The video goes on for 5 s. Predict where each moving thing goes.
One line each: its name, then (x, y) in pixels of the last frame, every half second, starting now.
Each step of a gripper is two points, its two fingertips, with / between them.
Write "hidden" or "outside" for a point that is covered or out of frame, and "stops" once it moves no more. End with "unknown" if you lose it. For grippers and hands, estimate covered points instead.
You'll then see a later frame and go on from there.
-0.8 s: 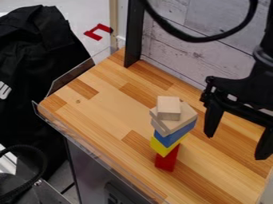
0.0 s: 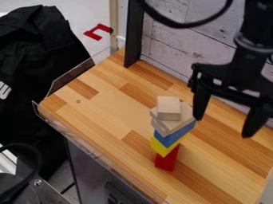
small square wooden block: (168, 108) (168, 108) (168, 108) (168, 108) (168, 108) (169, 108) (175, 106) (183, 101) (205, 118) (221, 146) (230, 165)
black robot gripper: (198, 120)/(246, 137) (183, 105)/(230, 117) (165, 101)/(211, 110) (153, 104)/(198, 110) (151, 108)/(195, 113) (152, 112)/(192, 115) (160, 112)/(190, 114) (168, 107)/(199, 111) (189, 120)/(220, 128) (206, 145)/(236, 157) (215, 164)/(244, 177)

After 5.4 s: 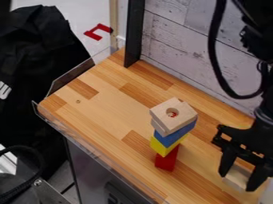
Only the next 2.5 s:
small square wooden block: (236, 178) (230, 182) (228, 186) (226, 187) stops
black robot gripper: (222, 176)/(250, 191) (216, 181)/(242, 195) (213, 185)/(241, 199) (220, 163)/(252, 180) (235, 124)/(271, 146) (234, 128)/(271, 150)

